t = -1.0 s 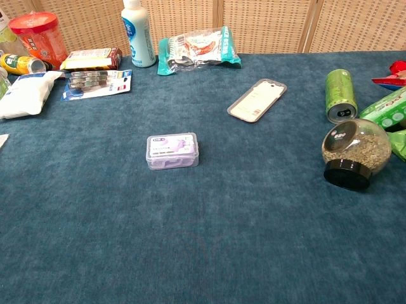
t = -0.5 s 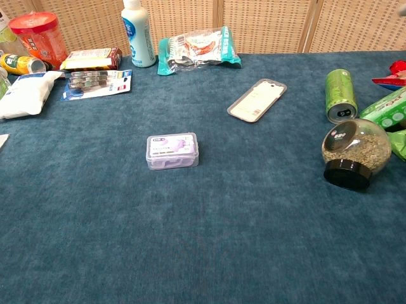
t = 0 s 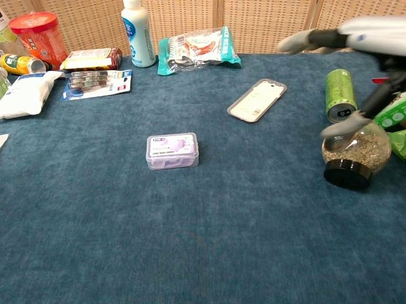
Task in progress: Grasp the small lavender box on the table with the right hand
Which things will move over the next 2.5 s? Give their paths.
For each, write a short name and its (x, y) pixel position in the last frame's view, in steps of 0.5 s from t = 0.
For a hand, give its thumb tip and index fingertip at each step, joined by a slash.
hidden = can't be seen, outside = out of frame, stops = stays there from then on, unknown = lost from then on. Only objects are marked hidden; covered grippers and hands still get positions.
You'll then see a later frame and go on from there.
small lavender box: (173, 151) (173, 151) (173, 151) (173, 151) (173, 158) (190, 150)
right robot hand: (322, 134)/(278, 47) (240, 155)/(196, 81) (206, 165)/(167, 103) (196, 177)/(160, 121) (183, 177)/(153, 128) (193, 162)/(175, 126)

